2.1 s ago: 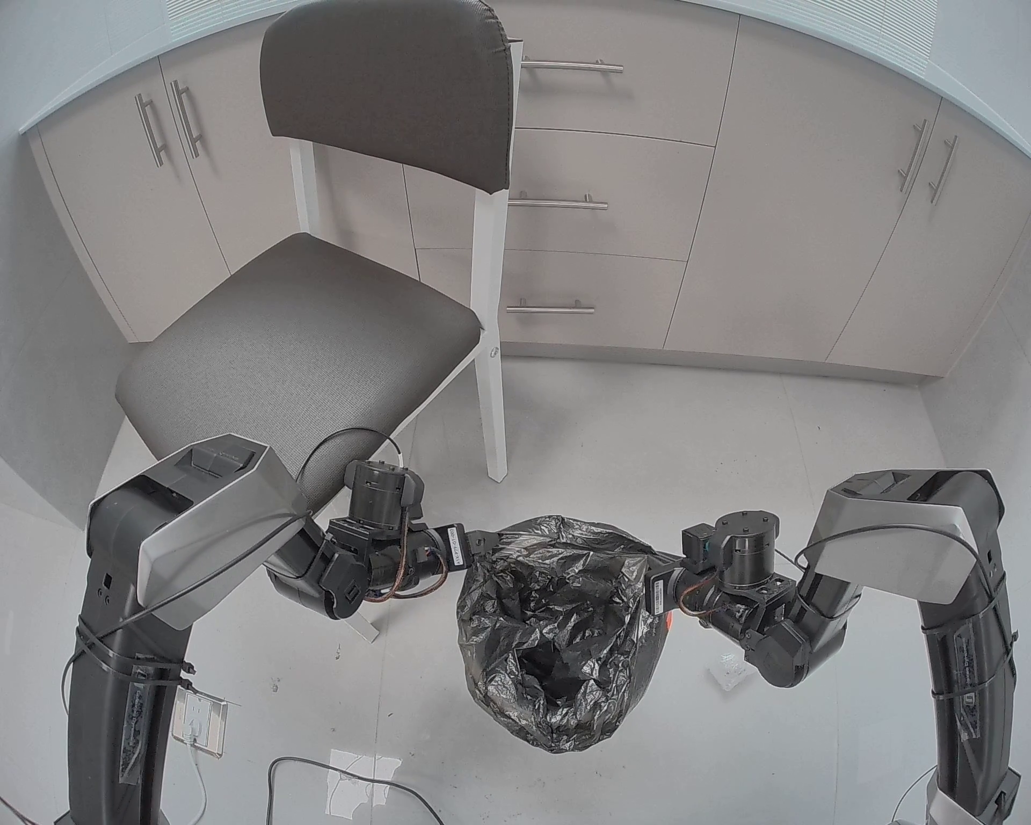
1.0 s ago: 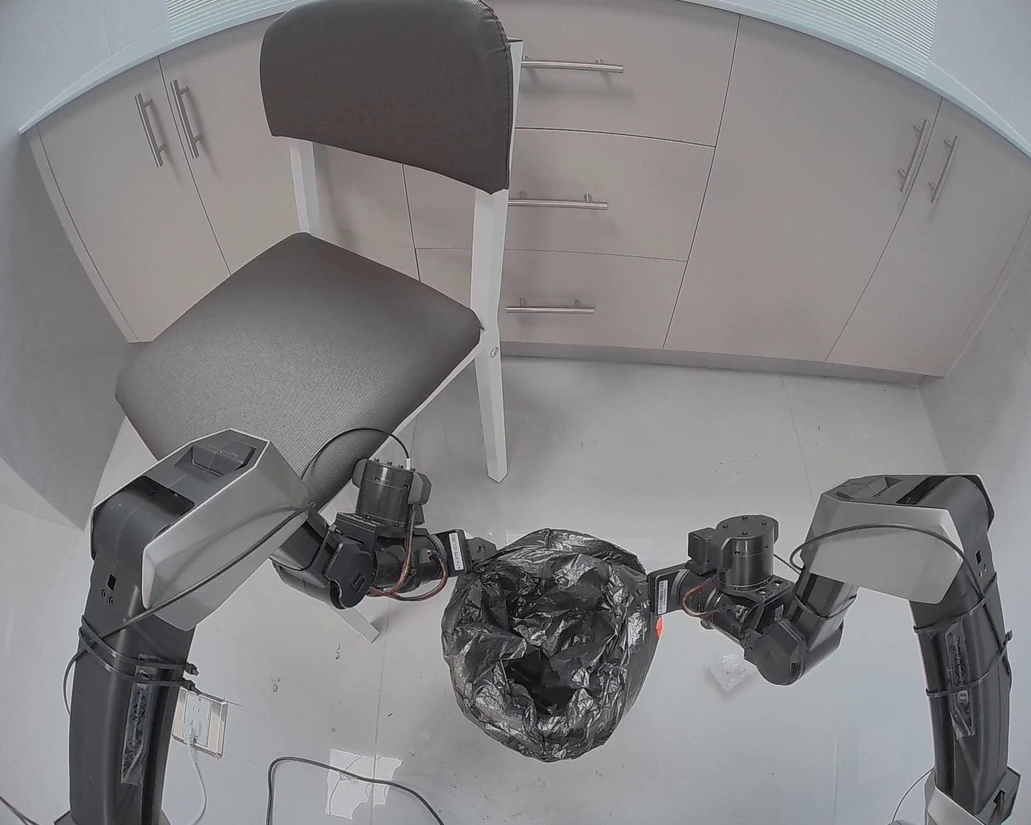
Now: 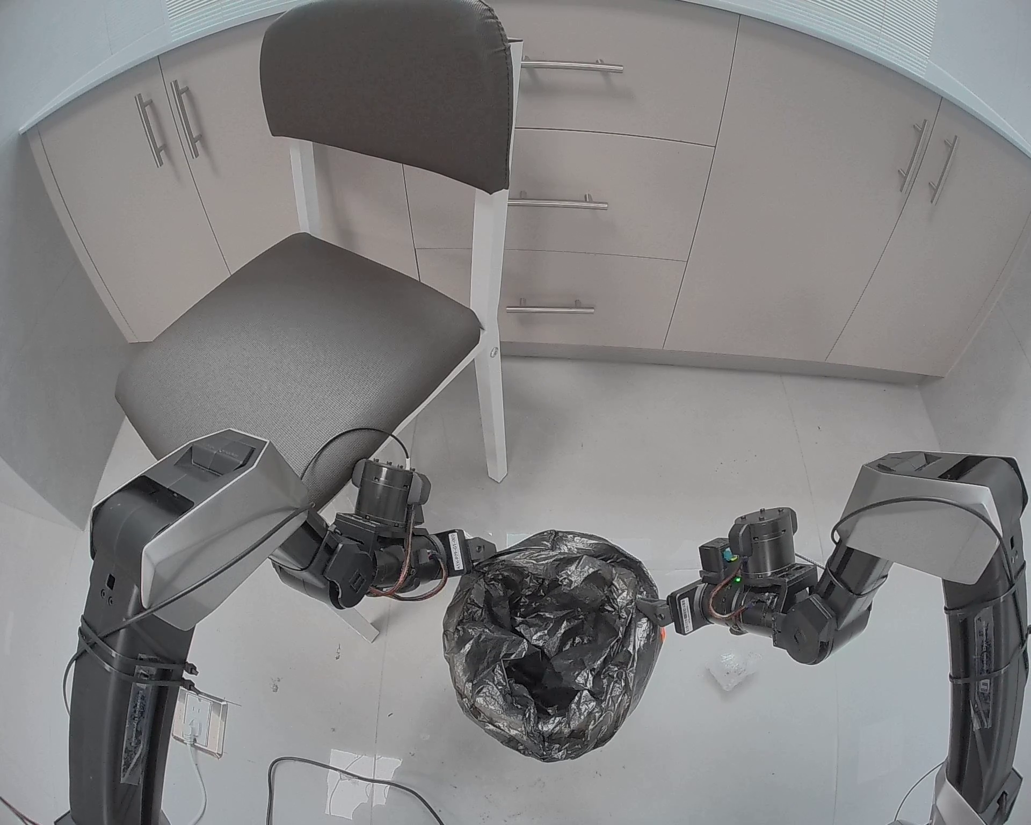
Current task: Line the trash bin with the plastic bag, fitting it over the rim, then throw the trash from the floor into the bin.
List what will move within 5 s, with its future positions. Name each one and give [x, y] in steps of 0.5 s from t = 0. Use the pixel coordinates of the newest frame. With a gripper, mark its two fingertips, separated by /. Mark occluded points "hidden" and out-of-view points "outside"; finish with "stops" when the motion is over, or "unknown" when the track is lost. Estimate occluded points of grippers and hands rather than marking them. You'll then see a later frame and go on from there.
black plastic bag: [551, 643] [557, 644] [557, 644] [556, 643] [554, 643] [554, 643] [550, 653] [547, 665] stops
robot's right gripper: [644, 599]/[704, 572] [655, 599]/[713, 573] [659, 578]/[720, 559] [643, 600]/[704, 576] [618, 568]/[684, 550] [599, 540]/[667, 527] [596, 553]/[661, 541] [606, 544]/[671, 533] [588, 591]/[651, 558] [578, 619]/[639, 582] [593, 599]/[655, 565]

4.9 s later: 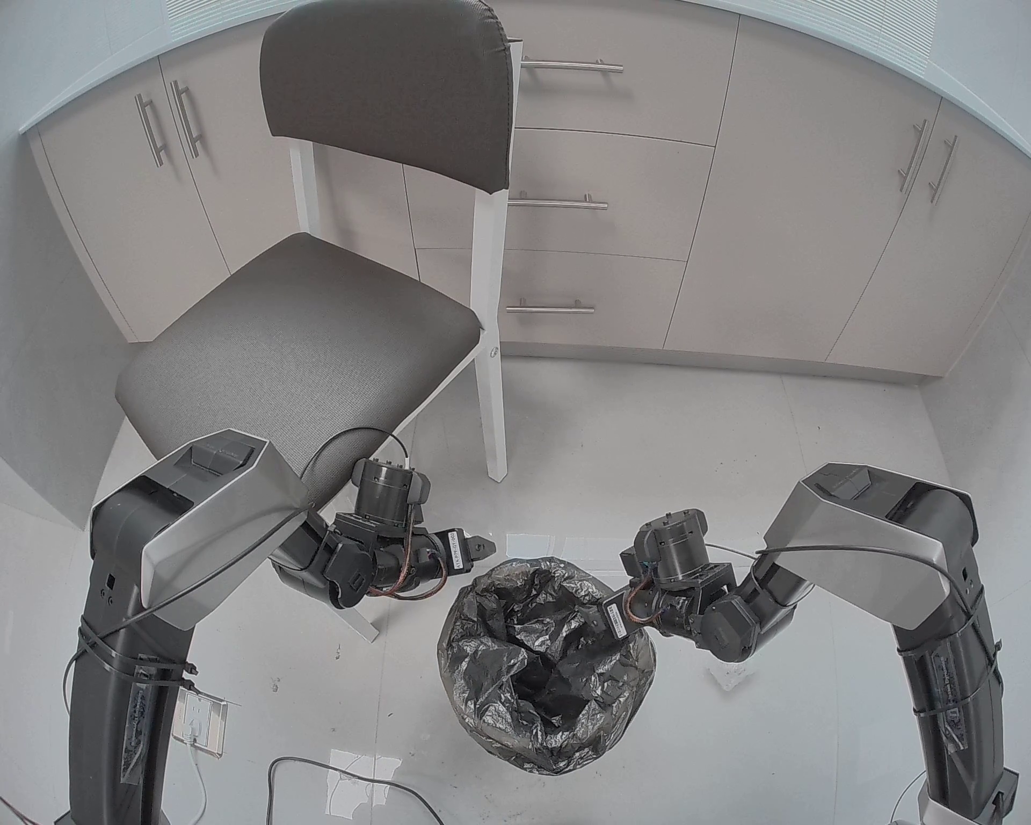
black plastic bag: [546, 665] [562, 653] [571, 641] [580, 630] [574, 630] stops
round orange trash bin: [548, 665] [562, 654] [571, 643] [580, 633] [574, 633] stops
robot's left gripper: [427, 561]/[490, 547] [427, 561]/[490, 547] [427, 560]/[490, 547] [427, 560]/[490, 547] [425, 564]/[489, 550] [439, 585]/[507, 585] [435, 590]/[504, 605] [440, 596]/[509, 611] [425, 534]/[503, 533] [236, 462]/[318, 451] [44, 560]/[104, 558]
robot's right gripper: [587, 605]/[649, 571] [608, 584]/[671, 550] [618, 562]/[682, 530] [630, 547]/[694, 515] [621, 566]/[685, 532] [596, 568]/[664, 537] [590, 546]/[660, 519] [593, 551]/[663, 524] [622, 543]/[694, 523] [683, 495]/[753, 482] [696, 428]/[759, 421]

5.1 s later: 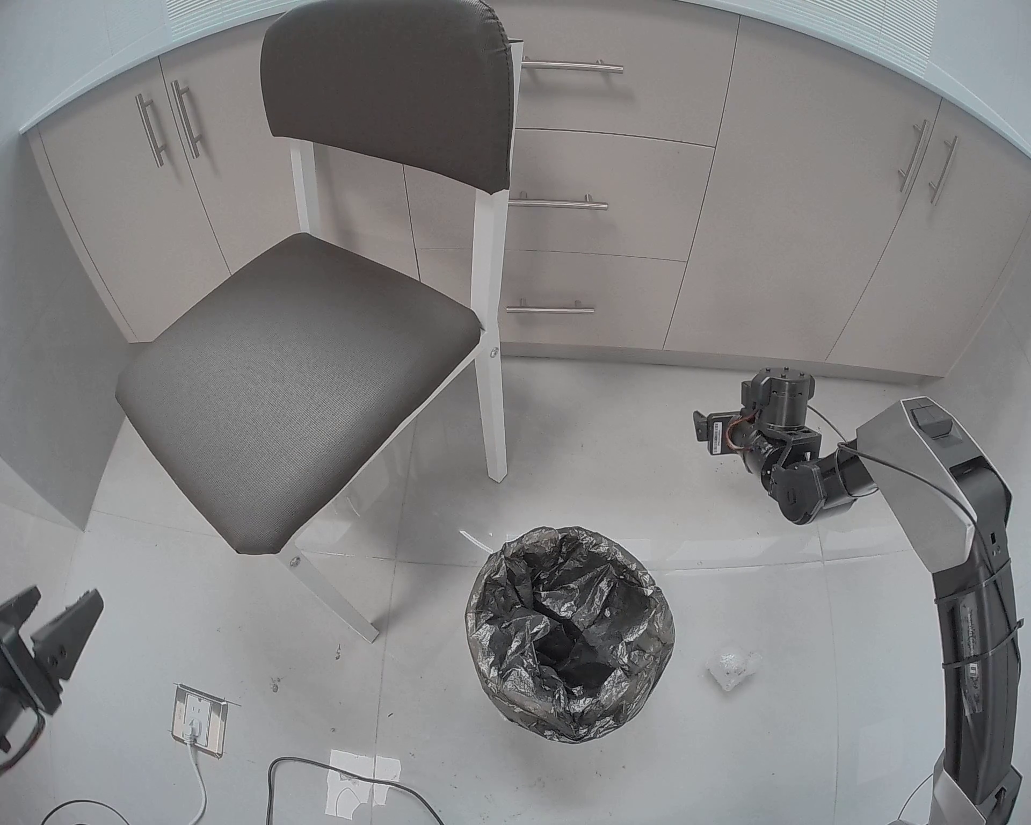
robot's left gripper: [35, 591]/[94, 594] [72, 701]/[133, 731] [55, 713]/[114, 735] [36, 708]/[103, 731] [31, 707]/[100, 732] [32, 708]/[97, 729] [32, 708]/[97, 729] [33, 709]/[96, 728] [33, 709]/[96, 728] [29, 706]/[95, 727] [54, 708]/[129, 752]
robot's right gripper: [702, 415]/[764, 410] [702, 480]/[757, 472] [694, 600]/[744, 582] [679, 622]/[727, 596] [682, 641]/[727, 611] [699, 670]/[742, 638] [710, 674]/[753, 640] [726, 664]/[739, 654] [726, 662]/[735, 655] [727, 655]/[736, 649] [728, 650]/[736, 643]

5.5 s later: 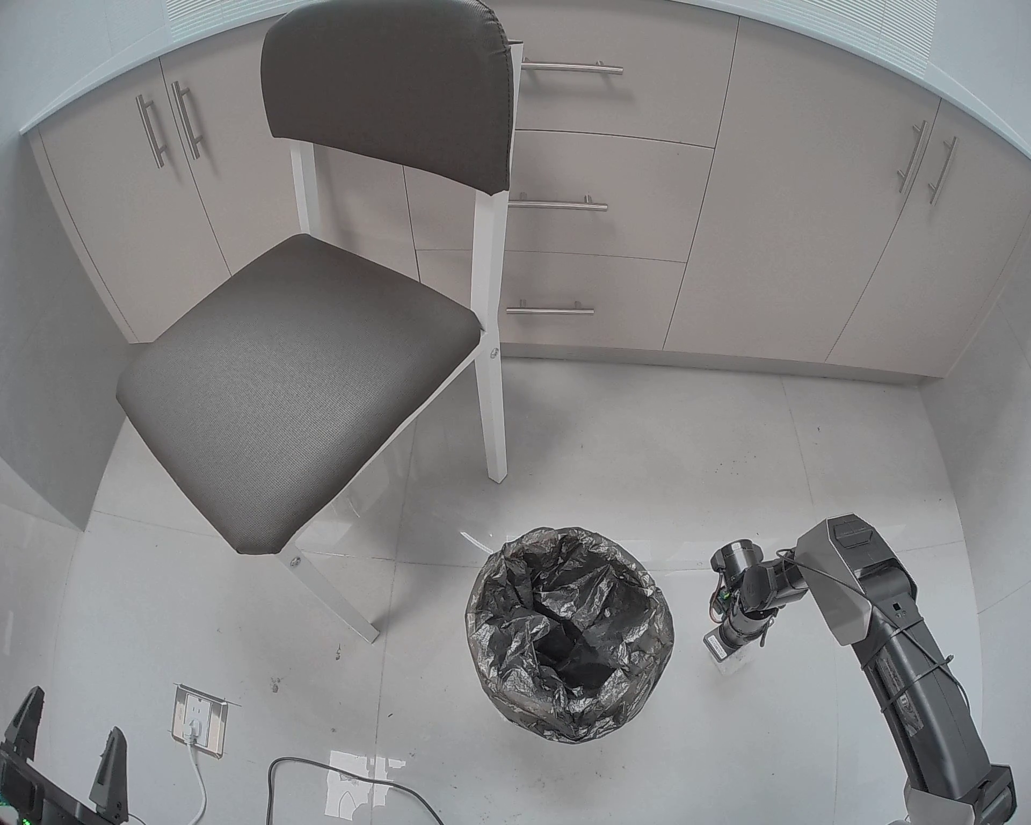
crumpled white paper: [731, 656] [731, 645] [732, 631] [731, 632] [727, 596] [687, 525] hidden hidden hidden hidden hidden
robot's right gripper: [727, 646]/[736, 640] [725, 639]/[734, 633] [726, 613]/[736, 609] [728, 641]/[738, 636] [723, 598]/[734, 592] [680, 504]/[693, 497] [561, 526]/[574, 514] [531, 597]/[543, 585] [543, 617]/[553, 605] [519, 640]/[571, 584] [533, 627]/[559, 598]

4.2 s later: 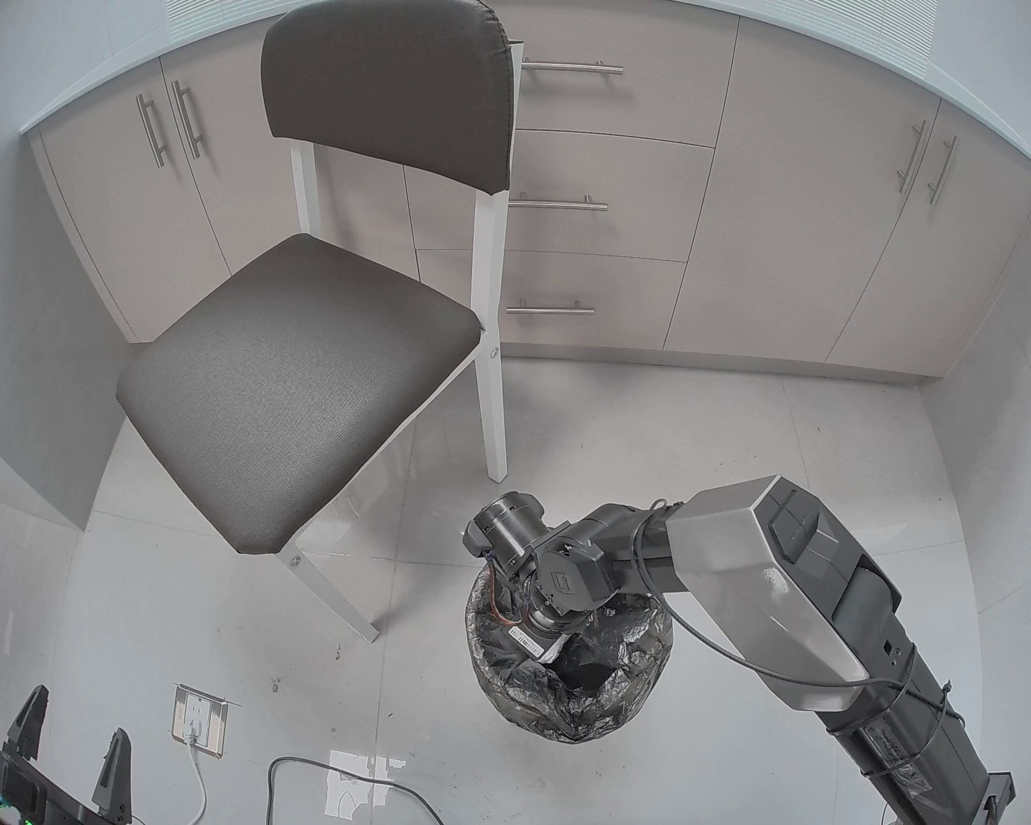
robot's right gripper: [531, 633]/[567, 593] [520, 641]/[571, 585] [545, 611]/[548, 608] [561, 558]/[563, 555] [602, 469]/[605, 466] [641, 432]/[644, 429] [889, 308]/[892, 306] outside outside stops

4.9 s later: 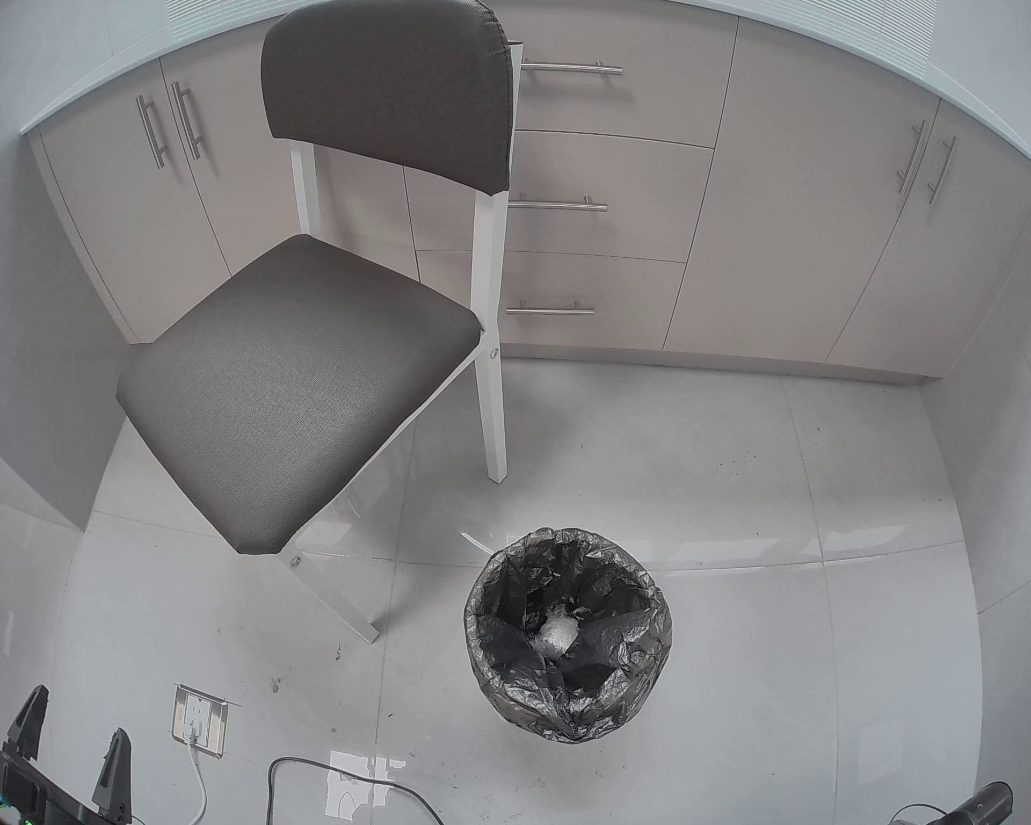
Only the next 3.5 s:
robot's right gripper: outside outside outside outside [964, 701]/[1019, 663] stops

